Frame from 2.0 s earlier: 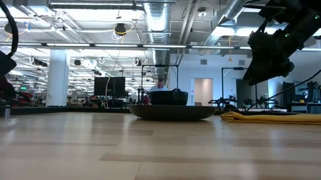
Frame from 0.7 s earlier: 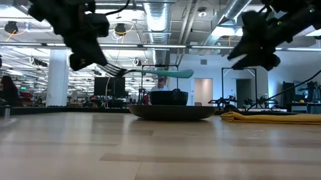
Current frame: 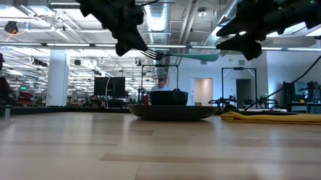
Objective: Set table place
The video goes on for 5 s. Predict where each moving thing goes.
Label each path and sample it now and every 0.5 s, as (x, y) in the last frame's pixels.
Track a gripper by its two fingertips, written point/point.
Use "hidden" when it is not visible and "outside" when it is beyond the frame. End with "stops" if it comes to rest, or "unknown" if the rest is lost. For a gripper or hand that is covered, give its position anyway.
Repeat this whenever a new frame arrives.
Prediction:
fork with teal handle: (180, 56) (198, 62) (198, 58) (198, 58) (200, 56) (201, 59) (204, 65) (207, 71) (211, 78) (216, 97) (212, 111)
robot's left gripper: (145, 50)/(145, 50) (164, 52)/(164, 52) (164, 50)/(164, 50) (164, 49)/(164, 49) (166, 47)/(166, 47) (166, 46)/(166, 46) (166, 45)/(166, 40) (148, 22)/(146, 17) (125, 32)/(122, 27) (116, 37)/(112, 32) (115, 40)/(111, 36)
robot's right gripper: (216, 35)/(216, 47) (212, 53)/(213, 63) (215, 50)/(215, 62) (216, 52)/(216, 63) (219, 56)/(218, 63) (220, 64)/(220, 65) (214, 57)/(214, 59) (210, 66)/(211, 67) (222, 79)/(223, 80) (225, 94)/(226, 95) (215, 107)/(215, 108)

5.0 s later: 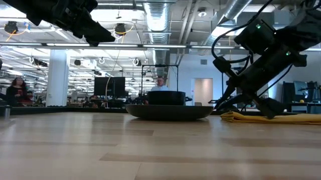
fork with teal handle: (212, 111) (211, 113) (210, 116) (208, 117) stops
robot's left gripper: (115, 40)/(111, 36) (114, 42)/(110, 38) (114, 42)/(110, 38) (112, 45)/(108, 41) (111, 47)/(107, 42) (108, 50)/(106, 43) (109, 53)/(108, 47) (111, 63)/(111, 59) (119, 65)/(119, 61) (119, 62)/(119, 57) (119, 63)/(118, 58)
robot's right gripper: (215, 107)/(215, 108) (217, 114)/(218, 115) (219, 117)/(223, 121) (226, 119)/(228, 121) (216, 87)/(216, 88) (220, 40)/(220, 41) (222, 42)/(222, 43) (223, 76)/(223, 77) (217, 90)/(218, 91) (212, 100)/(214, 100) (208, 107)/(209, 107)

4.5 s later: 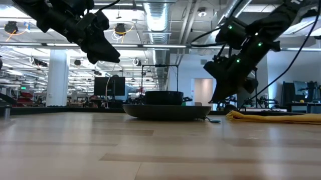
dark grey plate: (167, 112) (163, 112) (159, 112) stops
robot's right gripper: (212, 100)/(214, 100) (208, 107)/(209, 107) (202, 105)/(202, 105) (208, 87)/(209, 88) (243, 51)/(244, 54) (304, 55)/(312, 62) outside outside outside outside outside

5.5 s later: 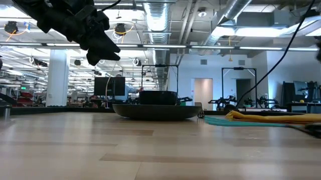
spoon with teal handle: (268, 125) (218, 88) (173, 58) (151, 50) (145, 44) (145, 45) (144, 46) (145, 44) (143, 49) (140, 67) (144, 87)
robot's left gripper: (120, 59)/(119, 53) (120, 58)/(119, 51) (119, 47)/(117, 38) (124, 46)/(122, 36) (123, 47)/(121, 37) (123, 44)/(123, 43) (124, 45)/(124, 45) (124, 44)/(124, 44) (121, 46)/(121, 46) (127, 58)/(127, 58) (133, 76)/(133, 76)
robot's right gripper: outside (250, 91)/(250, 91) (206, 63)/(206, 63) (182, 54)/(182, 54) (177, 47)/(177, 47) (177, 47)/(177, 47) (177, 46)/(177, 46) (175, 45)/(178, 47) (195, 59)/(203, 65) (212, 69)/(219, 72) (215, 70)/(222, 72)

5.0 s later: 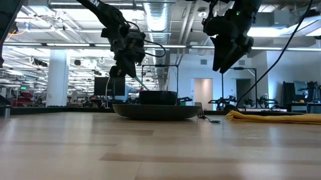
spoon with teal handle: (144, 87) (144, 89) (144, 91) stops
robot's left gripper: (133, 76)/(133, 76) (131, 77)/(131, 77) (128, 82)/(130, 80) (123, 73)/(127, 67) (121, 27)/(122, 21) (93, 24)/(92, 17) (90, 56)/(90, 51) (89, 58)/(90, 53) stops
robot's right gripper: (215, 70)/(222, 72) (215, 70)/(221, 72) (215, 70)/(221, 72) (215, 70)/(221, 72) (216, 47)/(219, 44) (228, 32)/(229, 33) (238, 50)/(238, 54) (243, 51)/(243, 55) (243, 58)/(243, 63) stops

